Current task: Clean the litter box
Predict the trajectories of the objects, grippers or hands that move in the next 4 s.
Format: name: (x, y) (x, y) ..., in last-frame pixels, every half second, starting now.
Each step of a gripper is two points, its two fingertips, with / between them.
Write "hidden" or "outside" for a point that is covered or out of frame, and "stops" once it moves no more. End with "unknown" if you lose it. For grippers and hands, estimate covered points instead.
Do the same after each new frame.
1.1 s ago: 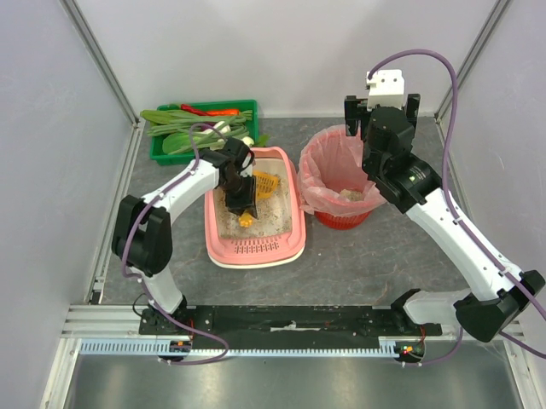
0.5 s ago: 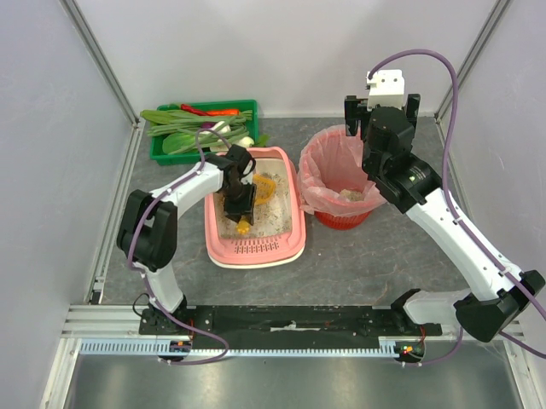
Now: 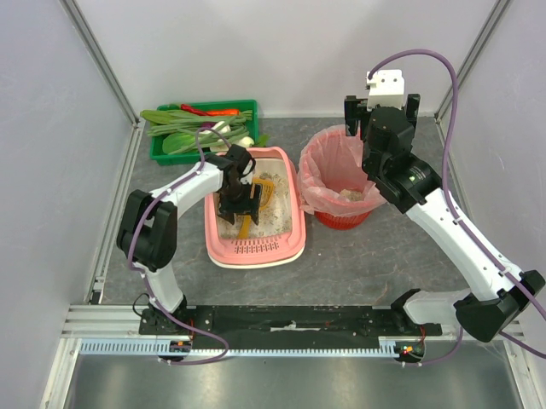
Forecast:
robot's left gripper: (235, 223)/(257, 223) (234, 213)/(257, 214) (245, 221)/(265, 226) (245, 230)/(262, 238) (246, 232)/(263, 240) (248, 216)/(270, 226) (242, 186)/(269, 195) (204, 133)/(235, 129) (175, 134)/(207, 122)
robot's right gripper: (361, 109)/(400, 108) (360, 109)/(399, 109) (361, 109)/(400, 109) (362, 111)/(402, 113) (364, 112)/(403, 115) (364, 112)/(403, 115) (364, 113)/(404, 116) (400, 116)/(442, 126) (410, 128)/(453, 139)

